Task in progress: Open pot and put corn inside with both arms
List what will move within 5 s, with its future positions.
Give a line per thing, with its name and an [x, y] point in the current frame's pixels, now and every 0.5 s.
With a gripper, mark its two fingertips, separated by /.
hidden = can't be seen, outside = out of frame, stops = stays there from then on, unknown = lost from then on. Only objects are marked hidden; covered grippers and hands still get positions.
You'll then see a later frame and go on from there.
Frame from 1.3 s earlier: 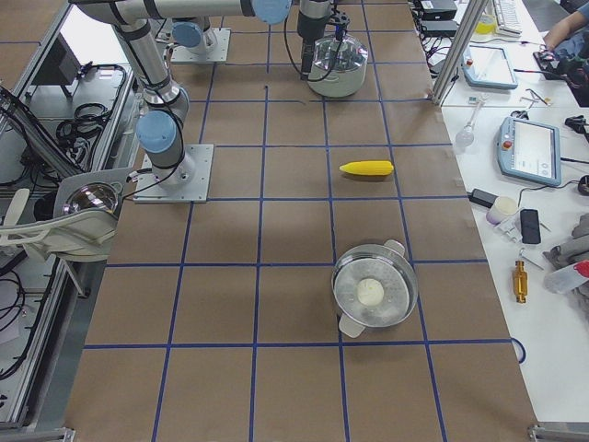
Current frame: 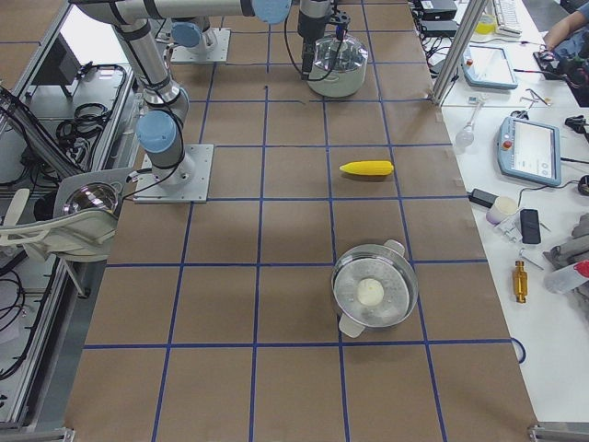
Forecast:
right gripper: [306, 79]/[307, 74] [306, 79]/[307, 74] [306, 79]/[308, 74] [306, 80]/[308, 74] [317, 91]/[318, 85] [336, 110]/[336, 104] [353, 130]/[353, 122] [362, 148]/[361, 139] [371, 167]/[370, 156] [374, 175]/[373, 164] [375, 174]/[374, 163]
left gripper: outside outside outside outside outside outside outside outside [341, 50]/[341, 42] [342, 47]/[342, 41] [342, 38]/[342, 33]

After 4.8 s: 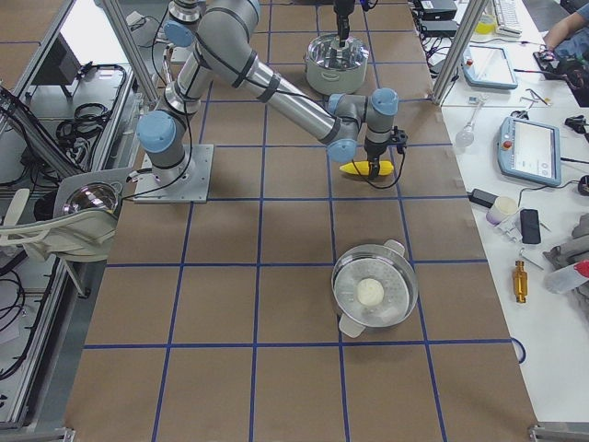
yellow corn cob: [367, 168] [371, 163] [374, 157] [367, 74] [353, 49] [346, 47] [343, 56] [340, 65] stops
glass pot lid: [337, 52] [338, 35] [339, 18] [328, 14] [324, 21] [323, 25] stops
right gripper: [374, 177]/[373, 166] [376, 170]/[375, 160] [379, 163]/[378, 154] [371, 80]/[370, 71] [357, 55]/[356, 47] [350, 48]/[349, 40] [349, 49]/[347, 41] [347, 50]/[345, 43] [344, 64]/[343, 57] [339, 74]/[339, 67] [327, 76]/[328, 69]
left gripper: [342, 45]/[342, 41] [342, 28]/[342, 24] [342, 11]/[342, 8] [331, 8]/[331, 4] [326, 16]/[326, 12] [325, 20]/[325, 16] stops

